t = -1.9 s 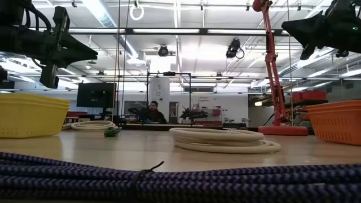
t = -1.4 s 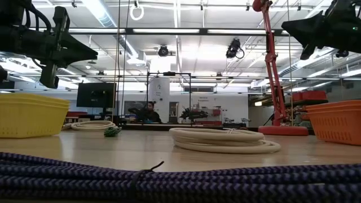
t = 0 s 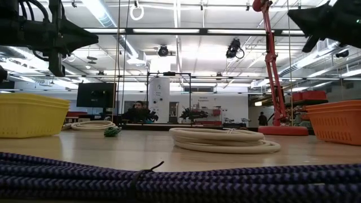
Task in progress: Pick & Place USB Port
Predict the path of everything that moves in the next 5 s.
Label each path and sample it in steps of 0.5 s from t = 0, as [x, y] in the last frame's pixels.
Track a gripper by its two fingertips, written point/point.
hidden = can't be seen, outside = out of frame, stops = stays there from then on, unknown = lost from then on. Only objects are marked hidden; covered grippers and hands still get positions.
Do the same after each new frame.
robot's left gripper: [98, 40]/[98, 37] [98, 39]/[98, 36] [98, 39]/[98, 36] [98, 49]/[98, 47] [98, 45]/[98, 43] [111, 69]/[113, 72] [116, 69]/[119, 74] [99, 104]/[100, 107] [93, 124]/[94, 129] [95, 127]/[97, 130] [96, 131]/[98, 133]
robot's right gripper: [289, 12]/[289, 12] [288, 18]/[288, 18] [281, 31]/[281, 31] [277, 46]/[277, 46] [278, 42]/[278, 42] [275, 39]/[275, 39] [274, 40]/[274, 40] [277, 34]/[277, 34] [280, 28]/[280, 28] stops

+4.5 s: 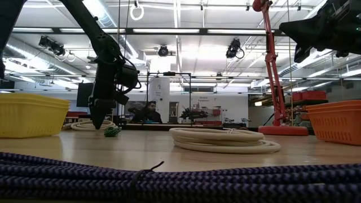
white coiled cable: [91, 126] [91, 126] [89, 121] [75, 89] [49, 70] [38, 74] [28, 76] [28, 84] [28, 91] [33, 94] [34, 94]
robot's left gripper: [95, 127]/[97, 130] [96, 131]/[98, 133] [94, 127]/[95, 127] [77, 90]/[77, 90] [58, 68]/[58, 68] [35, 73]/[34, 72] [11, 70]/[10, 70] [13, 90]/[12, 90] [11, 94]/[5, 96] [18, 93]/[10, 97] [22, 85]/[16, 88]
robot's right gripper: [280, 28]/[280, 28] [280, 28]/[280, 28] [278, 30]/[278, 30] [277, 33]/[277, 33] [275, 37]/[275, 37] [275, 37]/[275, 37] [275, 39]/[275, 39] [274, 42]/[274, 42] [274, 43]/[274, 43] [274, 45]/[274, 45] [274, 48]/[274, 48]

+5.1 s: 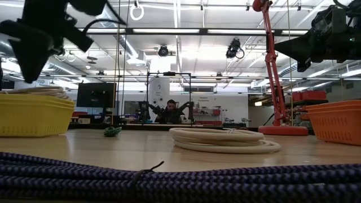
white coiled cable: [225, 140] [225, 140] [225, 140] [225, 140] [225, 140] [225, 140] [225, 140] [226, 140] [228, 139] [209, 126] [145, 81]
robot's left gripper: [32, 80]/[27, 82] [78, 91]/[77, 91] [117, 81]/[112, 75] [161, 78]/[148, 80] [196, 72]/[183, 74] [198, 109]/[184, 111] [198, 115]/[184, 115] [200, 132]/[186, 135] [201, 156]/[193, 158] [209, 117]/[208, 118] [131, 78]/[130, 79]
robot's right gripper: [274, 48]/[274, 48] [276, 48]/[276, 48] [276, 46]/[276, 46] [276, 39]/[276, 39] [276, 41]/[276, 41] [276, 43]/[276, 43] [276, 44]/[276, 44] [276, 45]/[276, 45] [277, 47]/[277, 47] [277, 51]/[277, 51] [276, 52]/[276, 52]

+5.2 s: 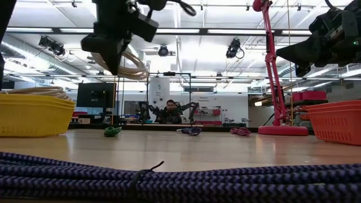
white coiled cable: [120, 63] [72, 66] [43, 79] [36, 82] [32, 84] stops
robot's left gripper: [113, 72]/[112, 73] [68, 72]/[67, 73] [47, 85]/[46, 85] [29, 90]/[28, 90] [30, 90]/[29, 90] [25, 90]/[24, 90] [34, 90]/[34, 91] [32, 91]/[32, 91] [46, 90]/[46, 90] [61, 45]/[60, 41] outside

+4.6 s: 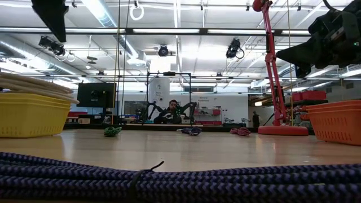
white coiled cable: hidden hidden hidden hidden hidden hidden [28, 41] [59, 39] [70, 39] [45, 54] [25, 77]
robot's left gripper: [62, 42]/[61, 37] outside outside outside outside outside [24, 63]/[18, 63] [80, 36]/[79, 36] [80, 46]/[80, 46] [51, 55]/[51, 54] [23, 78]/[22, 78]
robot's right gripper: [277, 56]/[277, 56] [276, 57]/[276, 57] [276, 57]/[276, 57] [275, 57]/[275, 57] [275, 57]/[275, 57] [275, 57]/[275, 57] [275, 58]/[275, 58] [276, 65]/[276, 65] [277, 72]/[277, 72] stops

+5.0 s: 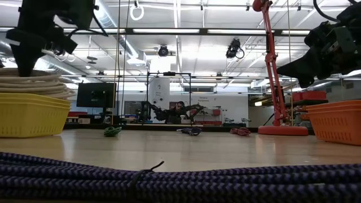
robot's left gripper: [23, 78]/[22, 78] [17, 80]/[15, 81] [29, 73]/[29, 73] [32, 72]/[31, 72] [31, 72]/[30, 72] [68, 47]/[68, 45] [129, 31]/[128, 27] [161, 30]/[160, 27] [161, 22]/[160, 18] [163, 3]/outside outside
robot's right gripper: [277, 72]/[277, 72] [277, 72]/[277, 72] [277, 72]/[277, 72] [277, 72]/[277, 72] [277, 72]/[277, 72] [277, 72]/[277, 72] [292, 15]/[292, 15] outside outside outside outside

